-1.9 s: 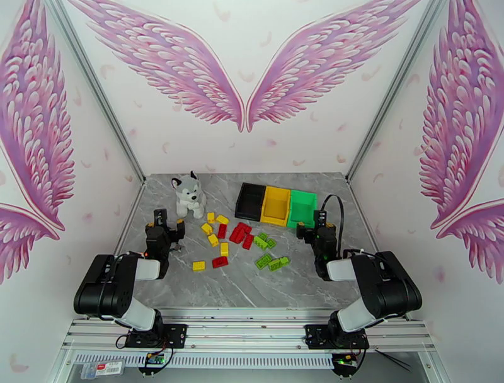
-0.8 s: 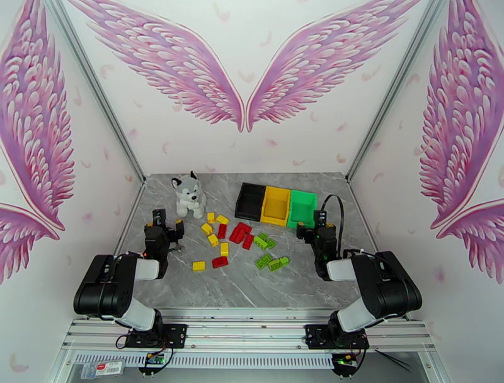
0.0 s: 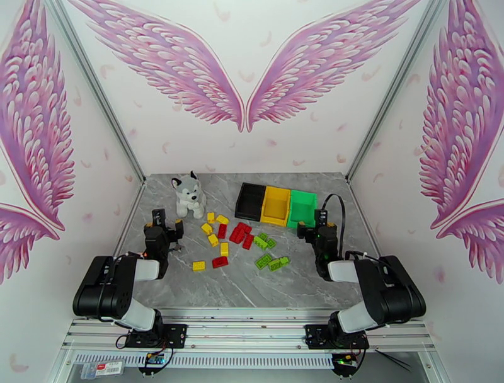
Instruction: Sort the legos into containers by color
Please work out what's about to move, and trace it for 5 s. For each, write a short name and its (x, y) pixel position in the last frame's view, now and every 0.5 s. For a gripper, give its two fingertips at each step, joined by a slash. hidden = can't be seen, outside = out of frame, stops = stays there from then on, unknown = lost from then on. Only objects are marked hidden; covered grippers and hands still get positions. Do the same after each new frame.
long green lego brick: (263, 261) (263, 261) (263, 261) (263, 261) (263, 261) hidden hidden hidden hidden (296, 218) hidden
left gripper: (149, 224)/(179, 221) (155, 210)/(179, 204) (180, 231)/(204, 228) (200, 240)/(227, 242) (203, 235)/(228, 237) (197, 233)/(222, 233) (195, 234)/(220, 233) (198, 235)/(223, 236) (202, 239)/(230, 242) stops
right gripper: (302, 222)/(332, 224) (314, 207)/(341, 216) (290, 232)/(312, 231) (262, 250)/(280, 243) (254, 258)/(270, 248) (252, 267)/(269, 254) (256, 267)/(267, 258) (261, 261)/(269, 253) (282, 228)/(292, 222) (288, 213)/(303, 209) (273, 222)/(292, 218)

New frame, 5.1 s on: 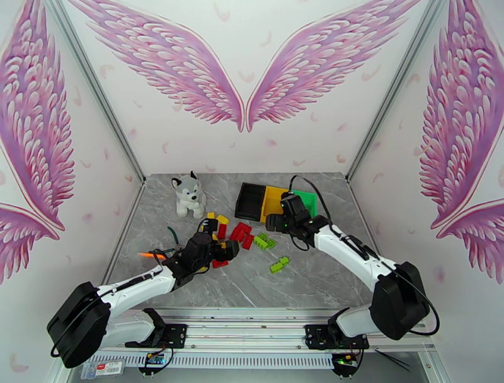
long green lego brick: (260, 242) hidden hidden hidden hidden hidden hidden (301, 218) hidden hidden hidden
left gripper: (205, 238)/(232, 243) (204, 234)/(229, 236) (201, 232)/(226, 234) (202, 233)/(227, 235) (204, 234)/(229, 236) (217, 234)/(243, 243) (231, 233)/(258, 250) (230, 232)/(258, 250) (225, 235)/(252, 248) (220, 234)/(247, 245) (220, 234)/(247, 245)
right gripper: (269, 225)/(288, 221) (254, 248)/(272, 240) (255, 247)/(270, 238) (257, 247)/(268, 238) (260, 246)/(268, 238) (275, 238)/(283, 232) (293, 221)/(305, 217) (288, 213)/(305, 209) (271, 228)/(290, 224) (262, 245)/(279, 238) (266, 244)/(278, 238)

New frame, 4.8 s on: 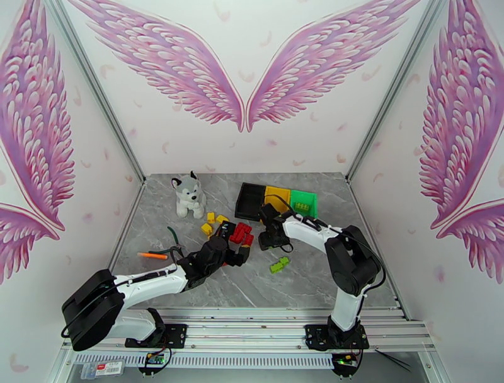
left gripper: (220, 234)/(247, 245) (220, 234)/(248, 246) (221, 234)/(251, 248) (230, 236)/(259, 256) (239, 239)/(266, 263) (226, 233)/(253, 246) (227, 235)/(251, 246) (233, 235)/(257, 251) (241, 238)/(267, 260) (252, 245)/(275, 274) (251, 243)/(274, 271)
right gripper: (264, 246)/(278, 239) (268, 242)/(279, 237) (273, 238)/(282, 233) (280, 228)/(293, 224) (288, 218)/(303, 215) (271, 229)/(287, 224) (264, 233)/(280, 228) (268, 231)/(280, 227) (280, 225)/(288, 222) (291, 215)/(304, 211) (286, 215)/(304, 212)

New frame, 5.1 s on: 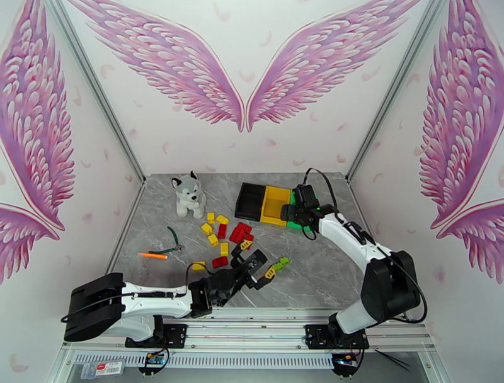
long green lego brick: (276, 267) (276, 267) (276, 267) hidden hidden hidden hidden hidden hidden hidden (302, 210)
left gripper: (250, 242)/(273, 270) (228, 234)/(255, 247) (218, 235)/(247, 245) (215, 236)/(244, 245) (214, 236)/(244, 245) (215, 236)/(244, 246) (225, 240)/(255, 254) (238, 243)/(267, 263) (240, 240)/(268, 260) (240, 237)/(267, 257) (233, 236)/(260, 252)
right gripper: (284, 215)/(303, 213) (279, 243)/(299, 240) (276, 272)/(295, 264) (271, 277)/(289, 267) (268, 273)/(283, 265) (270, 268)/(280, 262) (278, 254)/(287, 249) (287, 232)/(298, 229) (287, 219)/(302, 218) (285, 214)/(304, 214) (276, 244)/(294, 241)

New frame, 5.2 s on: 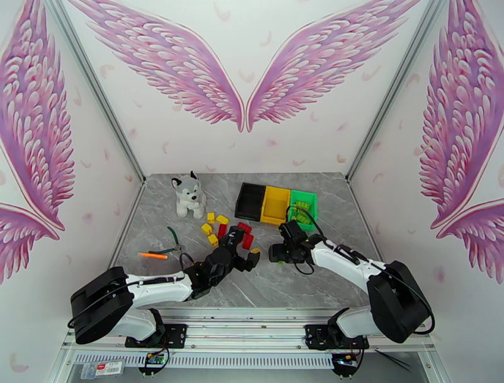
small green lego brick: (280, 258) hidden hidden hidden hidden hidden (308, 208) stops
left gripper: (231, 236)/(257, 250) (231, 236)/(258, 251) (231, 236)/(258, 251) (243, 242)/(269, 263) (244, 242)/(270, 265) (235, 237)/(263, 259) (205, 231)/(236, 238) (190, 230)/(220, 233) (179, 231)/(207, 231) (171, 232)/(197, 230) (173, 233)/(200, 231)
right gripper: (272, 256)/(291, 252) (274, 258)/(288, 254) (276, 260)/(286, 256) (284, 242)/(294, 238) (290, 224)/(302, 222) (292, 209)/(309, 209) (263, 226)/(281, 222) (244, 239)/(261, 232) (228, 249)/(244, 240) (217, 257)/(231, 246) (223, 251)/(235, 243)

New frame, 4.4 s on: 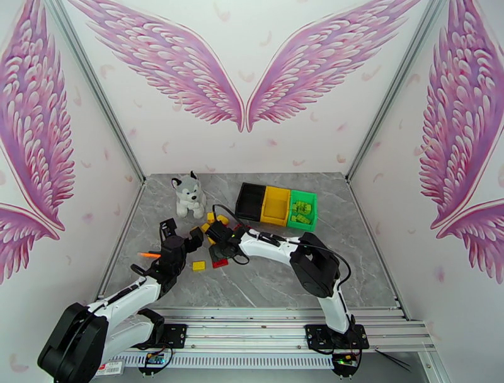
left gripper: (170, 232)/(197, 229) (173, 232)/(200, 231) (176, 233)/(202, 232) (214, 235)/(242, 250) (228, 234)/(255, 254) (205, 227)/(234, 238) (161, 232)/(189, 227) (144, 238)/(174, 233) (136, 242)/(167, 237) (152, 241)/(183, 239) (181, 237)/(211, 243)
right gripper: (216, 258)/(231, 247) (222, 252)/(234, 244) (228, 247)/(237, 241) (256, 214)/(270, 211) (264, 201)/(281, 199) (252, 214)/(270, 210) (220, 250)/(237, 242) (198, 269)/(214, 257) (190, 275)/(205, 263) (205, 260)/(220, 250) (229, 237)/(245, 230)

